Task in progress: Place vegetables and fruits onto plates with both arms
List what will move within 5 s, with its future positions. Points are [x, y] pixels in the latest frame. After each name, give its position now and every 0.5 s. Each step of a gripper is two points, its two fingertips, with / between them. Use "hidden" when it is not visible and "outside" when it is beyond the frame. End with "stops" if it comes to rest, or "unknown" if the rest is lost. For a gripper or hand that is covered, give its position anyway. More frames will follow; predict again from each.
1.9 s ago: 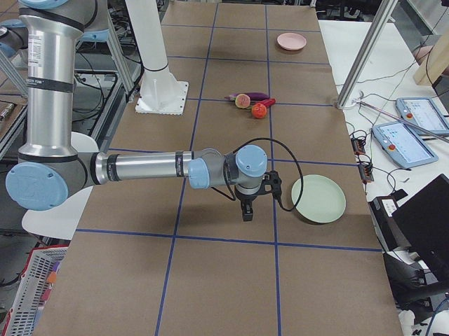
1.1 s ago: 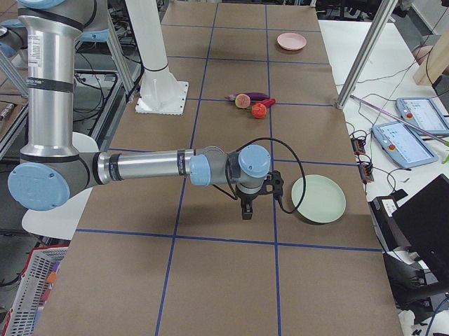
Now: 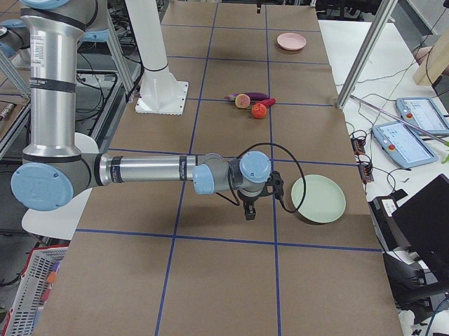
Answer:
purple eggplant: [250, 97] [250, 97] [250, 97] [250, 97] [250, 97] [250, 96] [254, 93] [264, 79] [279, 55] [289, 38] [289, 37]
robot's left gripper: [259, 11]/[258, 15] [260, 31]/[260, 35] [256, 52]/[257, 56] [255, 72]/[256, 77] [254, 88]/[255, 94] [252, 94]/[252, 100] [254, 94]/[255, 98] [270, 76]/[272, 79] [285, 53]/[286, 55] [291, 34]/[293, 36] [292, 30]/[294, 34]
robot's right gripper: [244, 190]/[248, 213] [244, 178]/[248, 200] [248, 168]/[251, 190] [248, 165]/[252, 186] [249, 165]/[253, 185] [250, 166]/[255, 186] [252, 165]/[256, 186] [261, 152]/[264, 171] [263, 127]/[264, 145] [257, 105]/[256, 121] [259, 95]/[257, 110]

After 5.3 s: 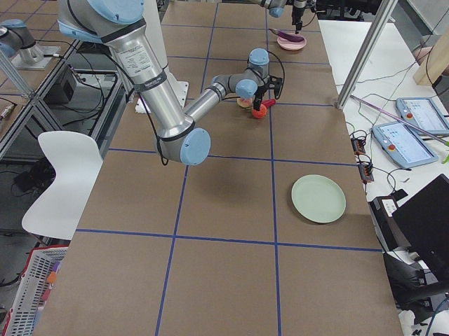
red pomegranate: [259, 111] [259, 111] [259, 111] [261, 111] [266, 110] [273, 112] [301, 136] [308, 163] [313, 190] [318, 209] [322, 209]
robot's left gripper: [293, 26]/[296, 35] [293, 27]/[296, 35] [294, 27]/[296, 35] [294, 27]/[297, 35] [295, 29]/[299, 37] [288, 46]/[294, 52] [269, 71]/[277, 76] [259, 87]/[267, 94] [255, 96]/[263, 103] [257, 100]/[265, 108] [261, 104]/[268, 110]
robot's right gripper: [261, 96]/[257, 110] [259, 99]/[255, 112] [260, 102]/[255, 115] [261, 103]/[257, 115] [261, 106]/[257, 118] [274, 107]/[270, 118] [301, 132]/[298, 144] [320, 175]/[315, 187] [322, 191]/[318, 203] [321, 186]/[317, 201] [314, 173]/[310, 189]

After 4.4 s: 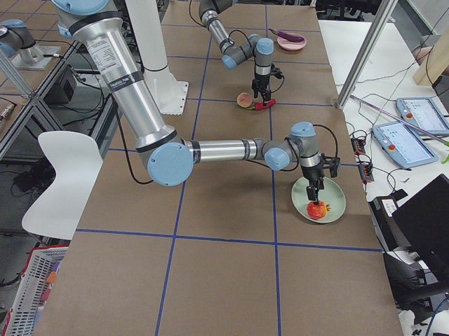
red chili pepper: [265, 104] [268, 103] [271, 101] [280, 82] [292, 57] [298, 43] [295, 43] stops
robot's left gripper: [256, 99]/[264, 107] [260, 103]/[267, 110] [267, 105]/[270, 108] [283, 87]/[286, 89] [294, 60]/[296, 62] [298, 40]/[299, 42] [295, 35]/[296, 39] [292, 32]/[293, 41] [289, 33]/[291, 40] [284, 31]/[285, 38] [273, 23]/[274, 29]
robot's right gripper: [321, 189]/[317, 203] [317, 178]/[313, 193] [304, 159]/[300, 175] [280, 129]/[275, 145] [254, 105]/[247, 119] [245, 95]/[236, 107] [243, 95]/[235, 106] [245, 92]/[236, 104] [249, 93]/[239, 104] stops

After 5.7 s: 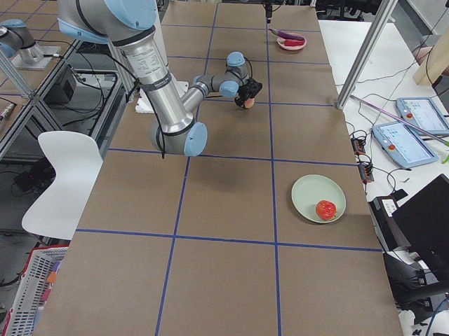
yellow-pink peach: [247, 102] [281, 130] [306, 162] [316, 189] [313, 197] stops
robot's left gripper: [267, 19]/[268, 24] [267, 18]/[268, 24] [267, 19]/[268, 25] [268, 19]/[269, 25] [268, 19]/[269, 25] [269, 14]/[269, 20] [269, 8]/[267, 14] outside/[262, 6] outside/[256, 3] stops
robot's right gripper: [253, 99]/[245, 108] [281, 119]/[275, 130] [315, 164]/[309, 176] [318, 179]/[311, 192] [308, 162]/[301, 177] [297, 155]/[293, 173] [287, 174]/[287, 194] [266, 198]/[268, 220] [259, 205]/[262, 229] [256, 209]/[260, 233] [252, 209]/[256, 234]

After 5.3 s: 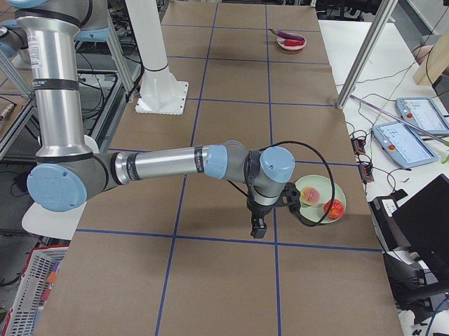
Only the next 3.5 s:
robot's right gripper: [250, 208]/[254, 233] [250, 201]/[253, 226] [253, 198]/[255, 222] stops

